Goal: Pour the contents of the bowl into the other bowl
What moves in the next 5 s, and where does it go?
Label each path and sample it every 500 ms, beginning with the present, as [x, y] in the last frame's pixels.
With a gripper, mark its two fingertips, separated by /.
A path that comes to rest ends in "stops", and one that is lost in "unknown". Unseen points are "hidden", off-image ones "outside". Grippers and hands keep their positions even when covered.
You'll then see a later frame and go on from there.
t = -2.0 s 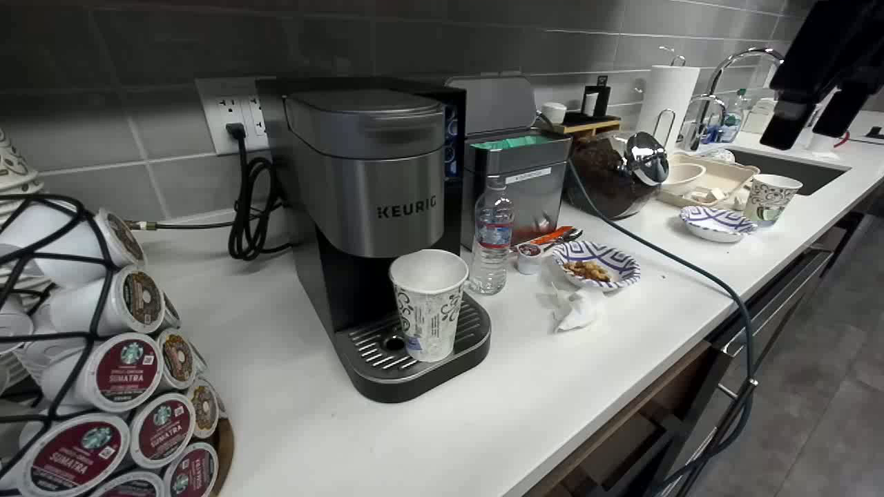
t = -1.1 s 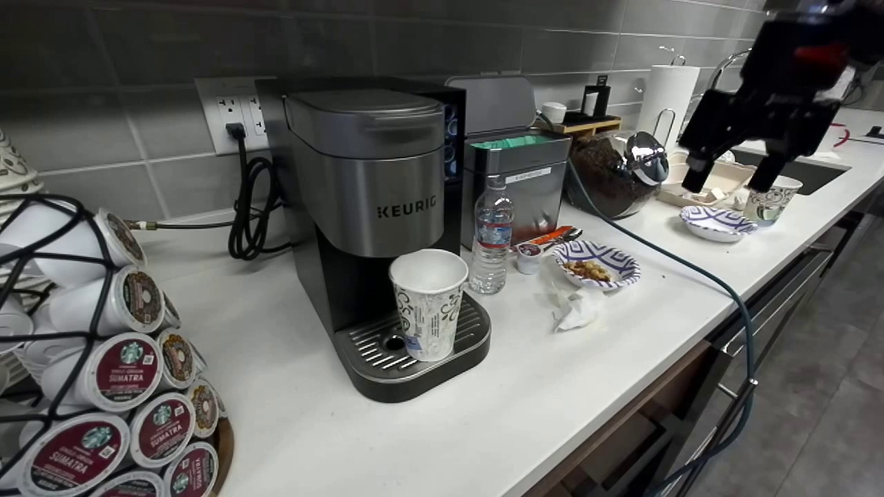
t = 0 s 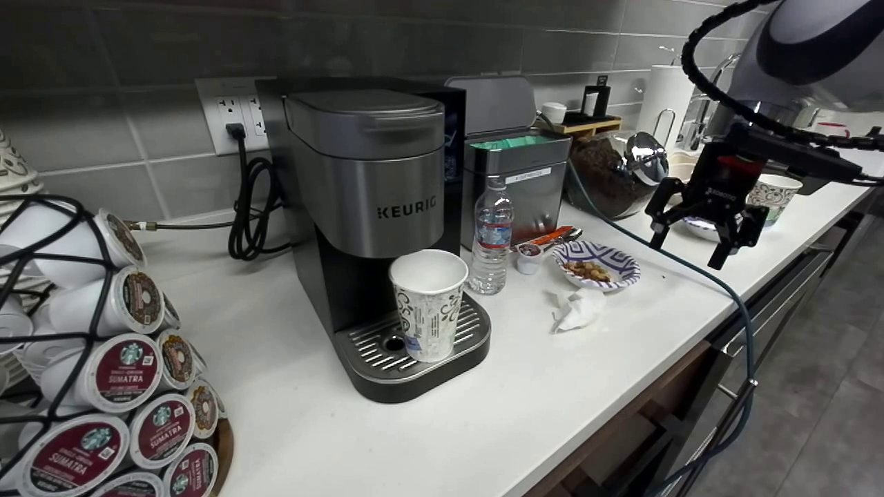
blue-patterned paper bowl: [597, 266] [597, 266] [597, 266] [597, 266] [597, 266] [597, 266] [597, 266] [591, 266] [590, 262] [628, 220] [664, 176]
gripper: [713, 268]/[657, 252] [704, 268]/[651, 247] [652, 254]/[617, 218] [644, 241]/[621, 208] [635, 236]/[616, 205] [638, 248]/[616, 219] [633, 266]/[612, 242] [619, 268]/[611, 259] [618, 267]/[617, 266] [650, 231]/[649, 231] [696, 172]/[696, 171]

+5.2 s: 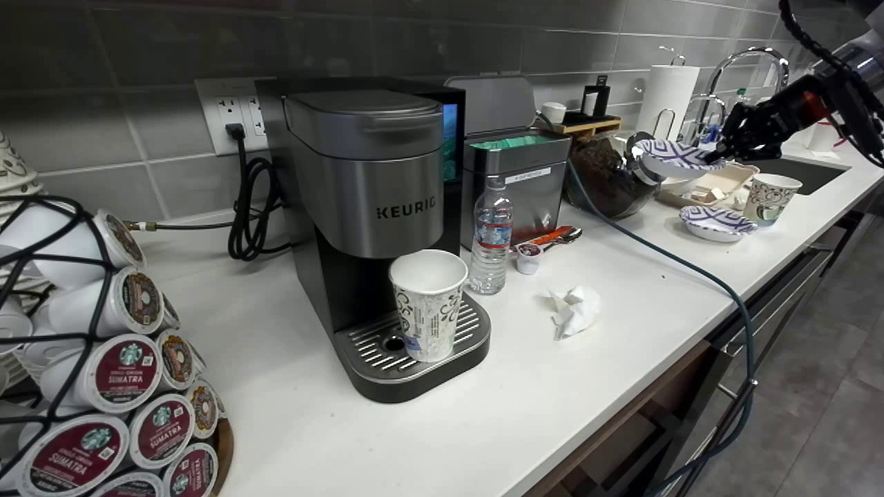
blue-patterned paper bowl: [678, 159] [695, 157] [708, 157] [730, 166] [737, 146] [746, 144] [741, 144] [741, 145] [742, 148] [747, 149] [755, 140]
brown snack pieces: hidden hidden [701, 166] [723, 175] [729, 156] [738, 155] [733, 155] [733, 158] [733, 163] [739, 166] [730, 186]
gripper: [709, 165]/[708, 164] [728, 162]/[727, 162] [740, 161]/[739, 161] [766, 165]/[765, 164] [771, 138]/[770, 138] [783, 135]/[781, 135] [776, 133]/[775, 133] [775, 136]/[774, 136] [775, 134]/[774, 135] [780, 135]/[779, 135] [787, 120]/[786, 121]

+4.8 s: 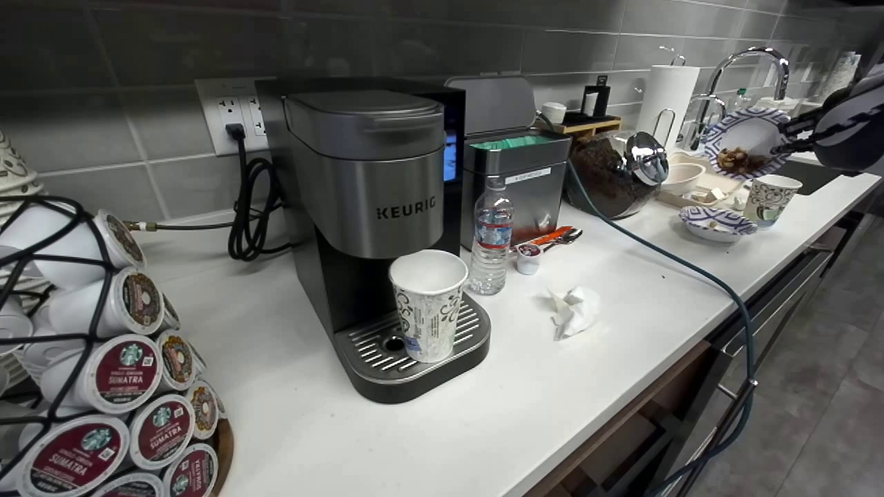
blue-patterned paper bowl: [750, 145] [762, 133] [759, 124] [750, 122] [750, 133] [752, 150] [755, 170] [758, 189] [775, 194] [704, 206] [663, 232]
brown snack pieces: [739, 163] [716, 221] [714, 225] [714, 225] [714, 225] [714, 225] [714, 225] [714, 225] [714, 225] [714, 225] hidden
gripper: [783, 126]/[781, 127] [796, 116]/[795, 117] [795, 106]/[794, 106] [786, 102]/[785, 103] [784, 106]/[783, 107] [777, 150]/[776, 151] [760, 170]/[759, 170] [773, 177]/[772, 177] [794, 191]/[794, 190] [723, 201]/[722, 201] [690, 235]/[690, 235]

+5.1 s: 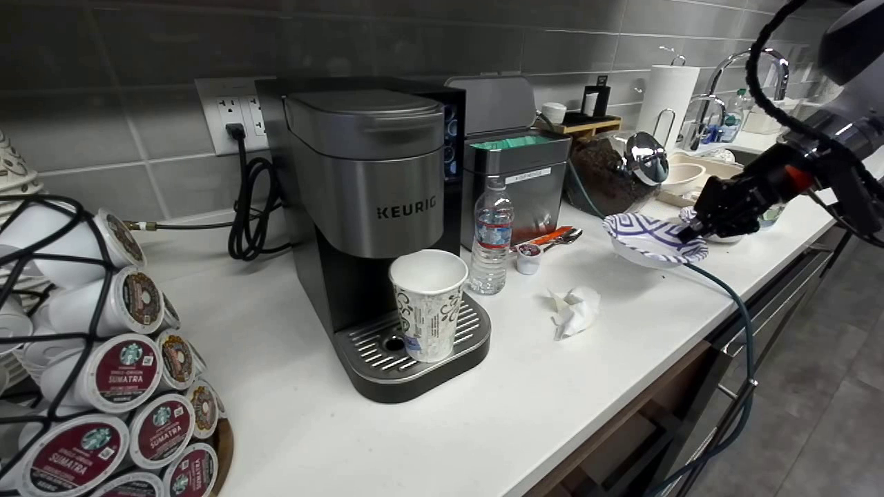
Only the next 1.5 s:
blue-patterned paper bowl: [655, 240] [627, 260] [616, 263] [615, 262]
gripper: [682, 243]/[682, 243] [654, 267]/[653, 266] [640, 263]/[638, 263] [673, 265]/[657, 254]

